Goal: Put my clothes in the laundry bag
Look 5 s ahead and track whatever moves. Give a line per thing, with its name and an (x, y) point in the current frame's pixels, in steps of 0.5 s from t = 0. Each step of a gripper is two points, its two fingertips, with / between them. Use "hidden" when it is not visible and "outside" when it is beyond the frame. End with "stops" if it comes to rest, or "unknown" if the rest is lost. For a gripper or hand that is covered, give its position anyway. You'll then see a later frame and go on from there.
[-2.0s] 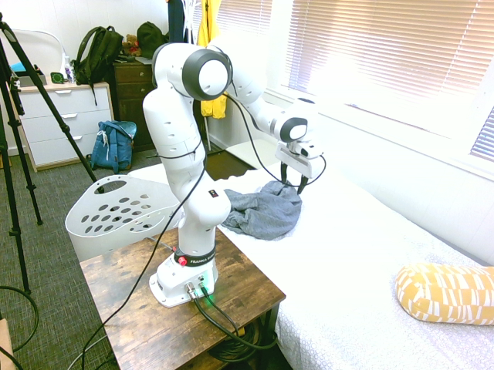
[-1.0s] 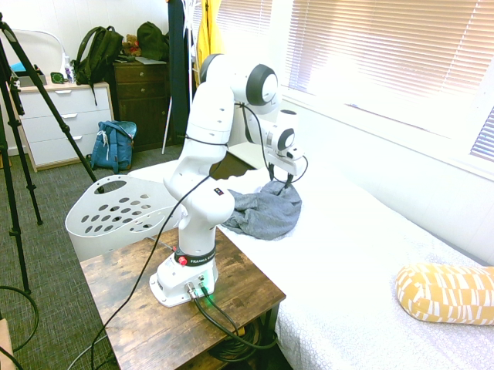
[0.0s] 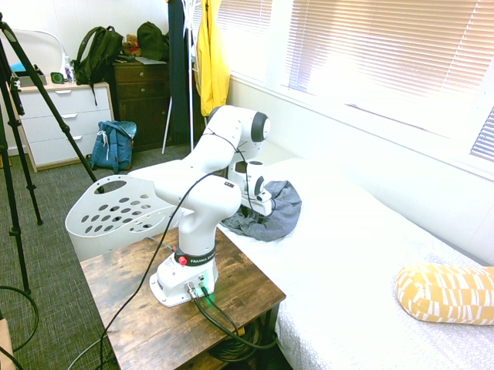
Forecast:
gray garment: (261, 213) (261, 212) (260, 212) (259, 209) (254, 191) (249, 174) (233, 156) (187, 133) (136, 121) (94, 143) (91, 172)
gripper: (258, 225)/(247, 219) (251, 225)/(240, 217) (250, 226)/(243, 220) (248, 225)/(245, 222) (250, 221)/(248, 219) (254, 185)/(252, 183) (229, 116)/(226, 115) (181, 84)/(177, 83) (125, 72)/(122, 72) (66, 107)/(61, 106) (77, 142)/(73, 141)

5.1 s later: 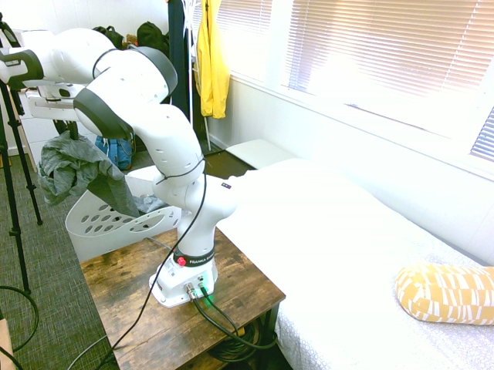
gray garment: (90, 176) (116, 223) (137, 230) stops
gripper: (78, 143)/(74, 142) (91, 153)/(83, 153) (101, 154)/(85, 153) (160, 150)/(144, 147) (189, 175)/(175, 170) (179, 193)/(167, 187) (182, 188)/(169, 186) (184, 191)/(171, 192) (184, 193)/(172, 192) (181, 192)/(174, 191) (181, 189)/(179, 188)

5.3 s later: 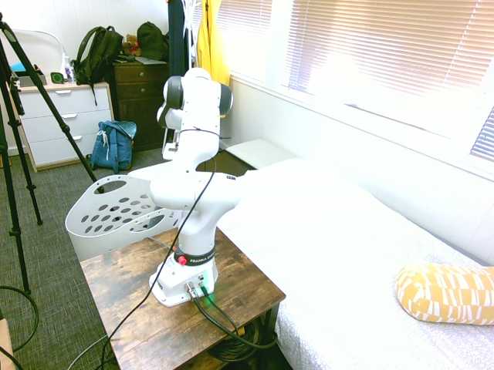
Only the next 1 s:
gripper: (179, 180)/(179, 180) (149, 171)/(149, 171) (143, 177)/(142, 177)

